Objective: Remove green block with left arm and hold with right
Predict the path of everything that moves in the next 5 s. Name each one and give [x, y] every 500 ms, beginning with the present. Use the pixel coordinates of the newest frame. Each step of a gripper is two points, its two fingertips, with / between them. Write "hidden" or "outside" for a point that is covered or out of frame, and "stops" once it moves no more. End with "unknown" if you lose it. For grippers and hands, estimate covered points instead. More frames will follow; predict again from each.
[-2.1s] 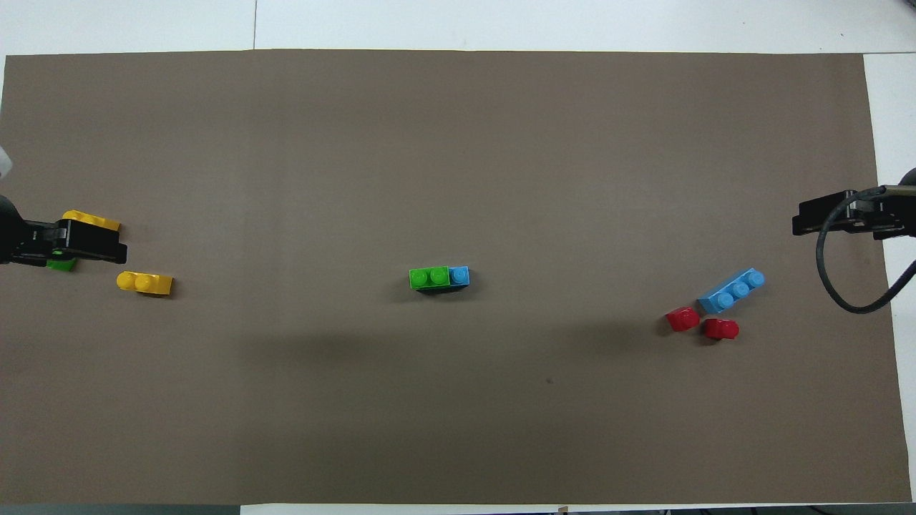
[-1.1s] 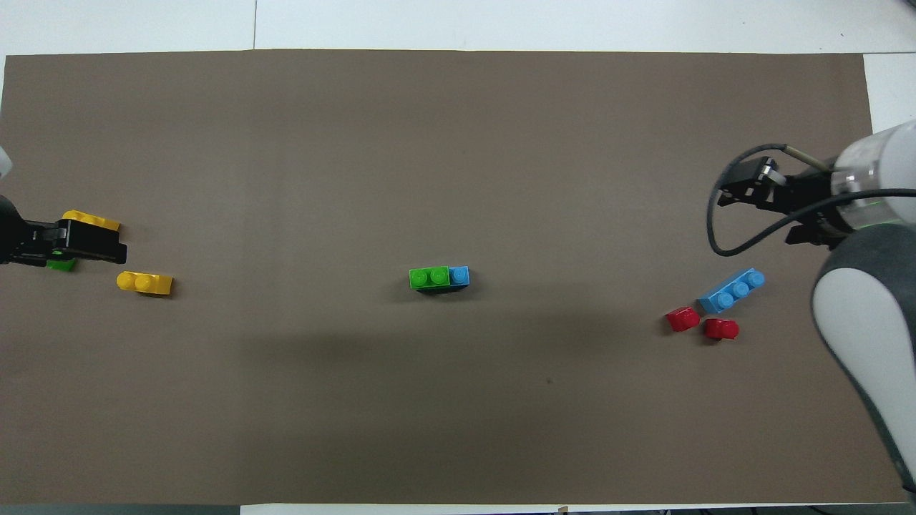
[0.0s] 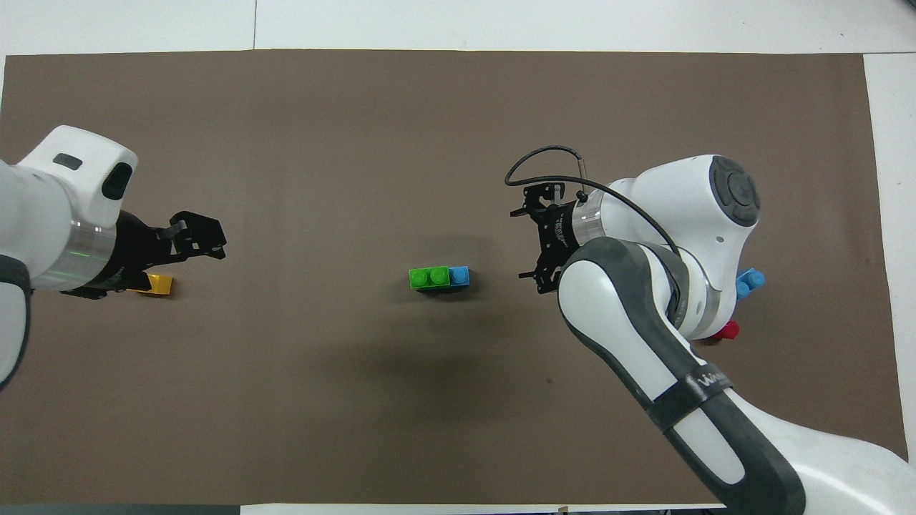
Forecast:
green block: [429, 278] [429, 278] [429, 278] [426, 273] [424, 269] [422, 266] [423, 265] [424, 264] [423, 261] [404, 257] [342, 246]
long blue block: [441, 278] [441, 278] [441, 278] [436, 272] [434, 268] [434, 265] [434, 265] [434, 264] [435, 261] [444, 256] [531, 236]
robot's left gripper: [213, 249]/[144, 278] [291, 246]/[250, 304] [325, 245]/[310, 311] [371, 256]/[371, 317] [402, 260]/[410, 316] [412, 262]/[425, 315] [413, 255]/[425, 306] [417, 254]/[424, 290] [418, 252]/[422, 271] [404, 249]/[408, 269] [338, 236]/[339, 258]
robot's right gripper: [525, 272]/[517, 216] [476, 281]/[472, 230] [464, 286]/[461, 237] [460, 277]/[458, 247] [458, 271]/[457, 253] [456, 270]/[456, 252] [458, 270]/[458, 252] [458, 270]/[458, 251] [459, 268]/[459, 249] [462, 265]/[462, 247] [541, 233]/[540, 215]

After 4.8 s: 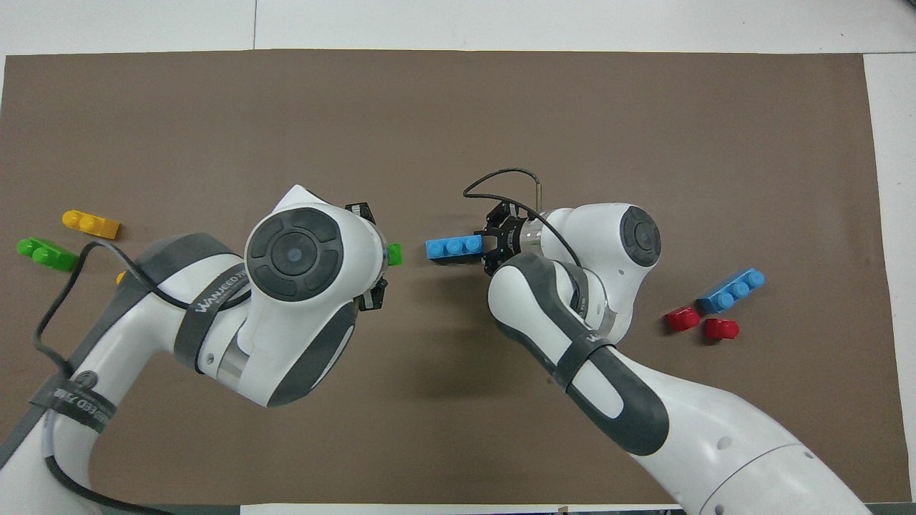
green block: [378, 253] [302, 238] [218, 226] [174, 217] [172, 208] [180, 194] [172, 192] stops
long blue block: [457, 248] [606, 227] [681, 240] [678, 250] stops
robot's left gripper: [371, 244]/[375, 265] [296, 224]/[294, 246] [218, 211]/[213, 233] [172, 201]/[165, 222] [171, 194]/[165, 213] [179, 182]/[174, 200] [169, 180]/[164, 198] [169, 177]/[157, 206] [162, 155]/[135, 198] [147, 152]/[100, 190] [118, 191]/[48, 212]
robot's right gripper: [479, 253]/[480, 235] [630, 228]/[627, 209] [698, 241]/[694, 223] [699, 257]/[693, 225] [749, 248]/[725, 198] [851, 229]/[785, 201] [861, 229]/[786, 214] [865, 225]/[787, 215] [890, 225]/[812, 214] [885, 225]/[807, 215] [882, 227]/[804, 217]

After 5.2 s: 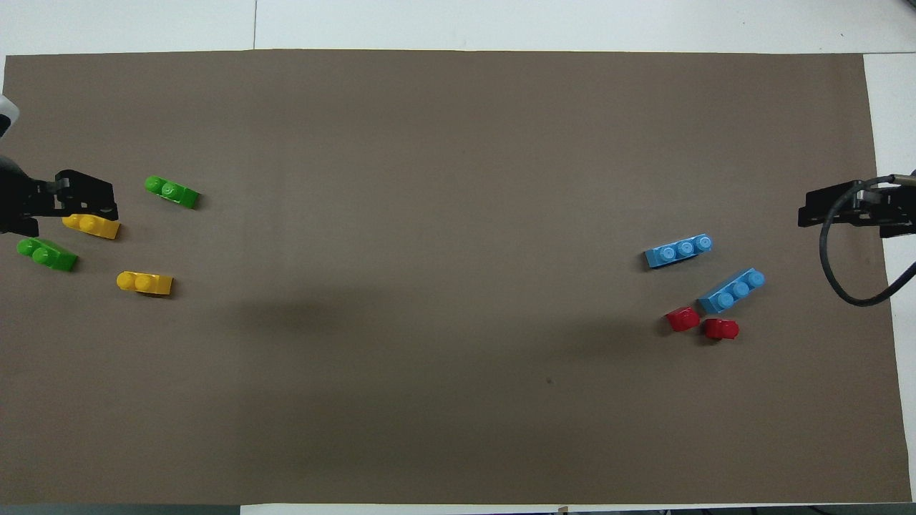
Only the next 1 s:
robot's left gripper: [108, 212]/[33, 227] [100, 242]/[23, 251] [98, 246]/[22, 254]

